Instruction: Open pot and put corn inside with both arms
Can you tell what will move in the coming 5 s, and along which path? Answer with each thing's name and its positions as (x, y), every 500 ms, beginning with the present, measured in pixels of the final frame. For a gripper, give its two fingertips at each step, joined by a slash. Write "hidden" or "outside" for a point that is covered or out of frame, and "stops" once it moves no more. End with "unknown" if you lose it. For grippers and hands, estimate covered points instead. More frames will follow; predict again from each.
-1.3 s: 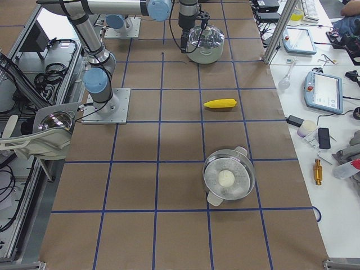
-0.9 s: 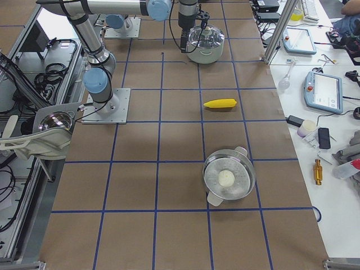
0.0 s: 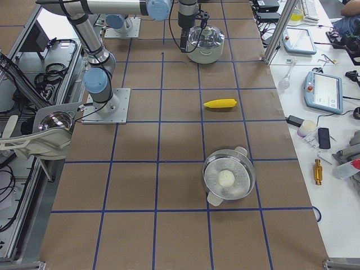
glass pot lid: (206, 36) (206, 36) (206, 36) (206, 36) (206, 36) (206, 36) (206, 36) (206, 36) (206, 34) (207, 23) (209, 12)
right gripper: (183, 52)/(183, 48) (183, 52)/(183, 48) (183, 52)/(183, 48) (183, 53)/(183, 48) (186, 57)/(186, 52) (189, 61)/(190, 56) (200, 72)/(200, 67) (212, 88)/(212, 82) (223, 101)/(222, 96) (223, 104)/(222, 99) (223, 107)/(222, 102)
left gripper: outside outside outside outside outside outside (206, 32)/(206, 28) (207, 33)/(206, 29) (207, 31)/(207, 28) (209, 20)/(208, 17) (210, 9)/(210, 6)

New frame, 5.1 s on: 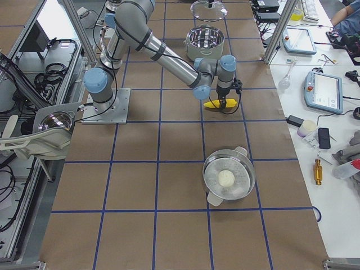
yellow corn cob: (220, 103) (226, 95) (226, 67) (218, 46) (209, 36) (206, 35) (207, 40) (207, 44) stops
glass pot lid: (209, 10) (207, 7) (201, 9) (198, 14) (198, 18) stops
right gripper: (223, 107)/(222, 102) (227, 99)/(226, 94) (227, 71)/(227, 67) (219, 50)/(219, 46) (209, 40)/(209, 36) (208, 37)/(208, 33) (212, 40)/(211, 35) (216, 42)/(215, 37) (210, 45)/(209, 41) (201, 49)/(201, 44) (195, 50)/(195, 46)
left gripper: (210, 7)/(210, 5) (208, 5)/(208, 2) (201, 6)/(201, 3) (198, 10)/(198, 8) (198, 15)/(198, 12) (197, 16)/(197, 13) (197, 16)/(197, 13) (197, 16)/(197, 13) outside outside outside

